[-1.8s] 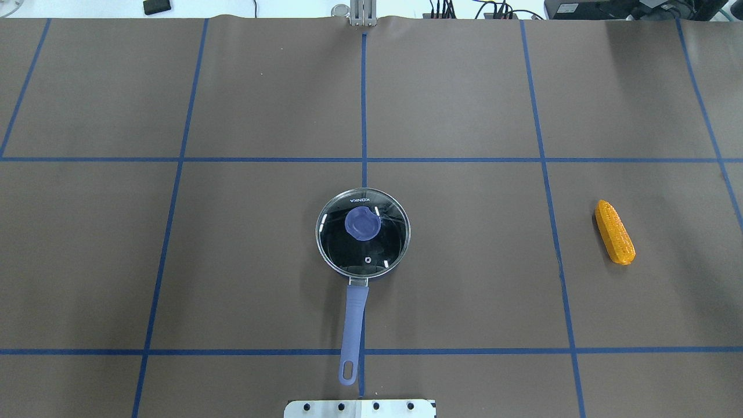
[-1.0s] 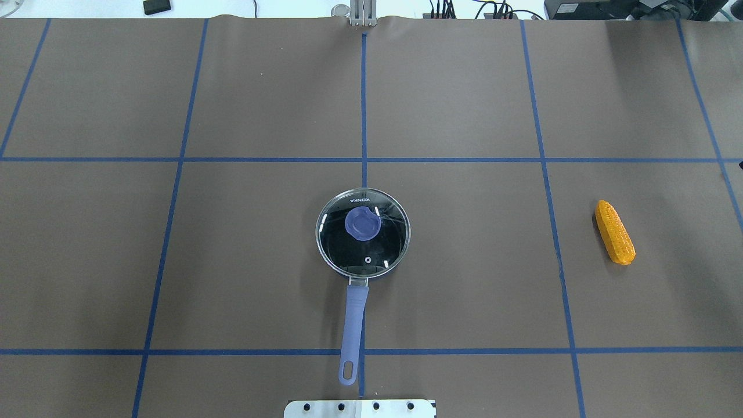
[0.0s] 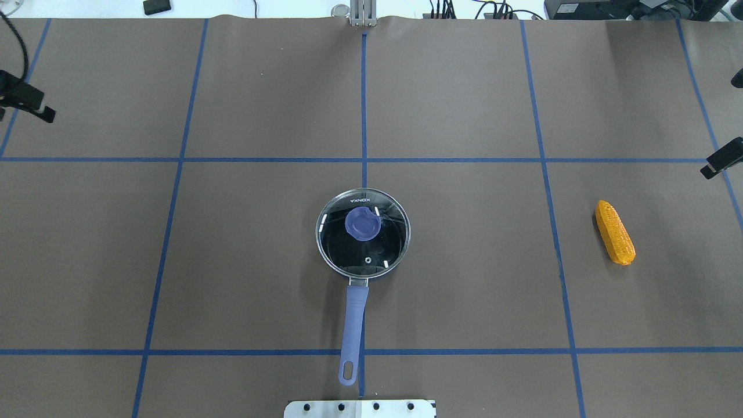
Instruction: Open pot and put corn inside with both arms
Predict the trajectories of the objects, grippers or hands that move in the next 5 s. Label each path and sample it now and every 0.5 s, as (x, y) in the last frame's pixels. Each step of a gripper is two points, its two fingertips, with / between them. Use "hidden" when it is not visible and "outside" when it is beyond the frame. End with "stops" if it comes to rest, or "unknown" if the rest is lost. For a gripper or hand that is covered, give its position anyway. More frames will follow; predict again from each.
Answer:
glass lid with blue knob: (363, 232) (363, 232) (363, 232) (363, 232) (363, 232) (363, 232) (363, 232) (363, 232) (362, 229) (348, 206) (308, 180)
robot's left gripper: (2, 116)/(48, 118) (109, 114)/(158, 113) (195, 138)/(249, 138) (270, 167)/(323, 168) (317, 187)/(367, 189) (333, 208)/(382, 212) (341, 218)/(388, 222) (349, 221)/(383, 224) (347, 218)/(381, 221) (328, 191)/(364, 194) (291, 162)/(329, 166)
robot's right gripper: (707, 173)/outside (690, 184)/(726, 168) (664, 180)/(697, 162) (642, 176)/(677, 159) (621, 190)/(657, 174) (613, 212)/(648, 196) (612, 217)/(647, 201) (609, 221)/(644, 204) (606, 230)/(639, 212) (610, 249)/(642, 230) (610, 252)/(629, 240)

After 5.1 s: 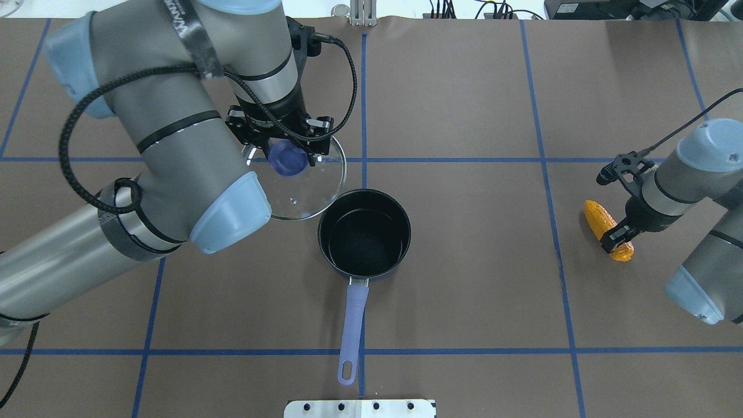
glass lid with blue knob: (295, 172) (242, 165) (199, 169) (170, 175) (149, 170) (140, 167) (135, 168) (131, 173) (126, 177) (129, 182) (130, 183)
yellow corn cob: (608, 230) (579, 208) (534, 187) (457, 207) (404, 226) (383, 225) (366, 235) (354, 242) stops
robot's left gripper: (275, 156)/(312, 161) (218, 146)/(254, 154) (181, 152)/(214, 163) (153, 159)/(183, 172) (131, 153)/(159, 165) (121, 150)/(146, 162) (119, 151)/(144, 162) (114, 157)/(139, 168) (112, 161)/(135, 171) (108, 164)/(132, 175) (99, 157)/(132, 173)
robot's right gripper: (607, 249)/(623, 239) (578, 222)/(593, 212) (528, 207)/(546, 198) (448, 230)/(468, 223) (395, 246)/(415, 242) (372, 241)/(392, 238) (358, 244)/(389, 239) (354, 237)/(399, 229) (361, 228)/(405, 221) stops

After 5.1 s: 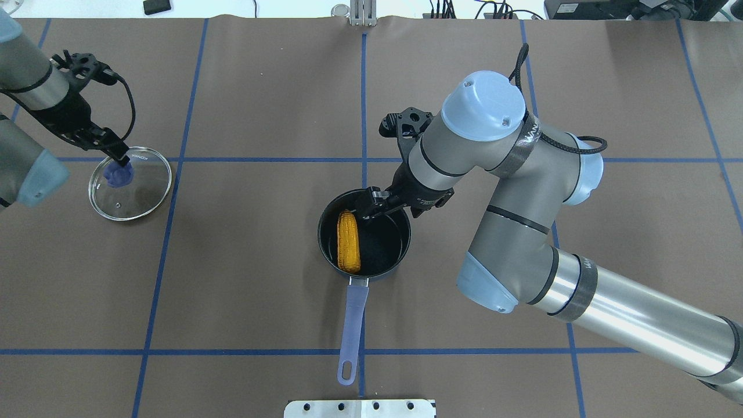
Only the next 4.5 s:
robot's left gripper: (88, 147)/(122, 163) outside/(13, 127) outside outside stops
robot's right gripper: (368, 220)/(412, 213) (393, 186)/(437, 182) (416, 162)/(460, 159) (487, 139)/(531, 139) (600, 126)/(641, 117) (713, 128)/outside outside outside stops

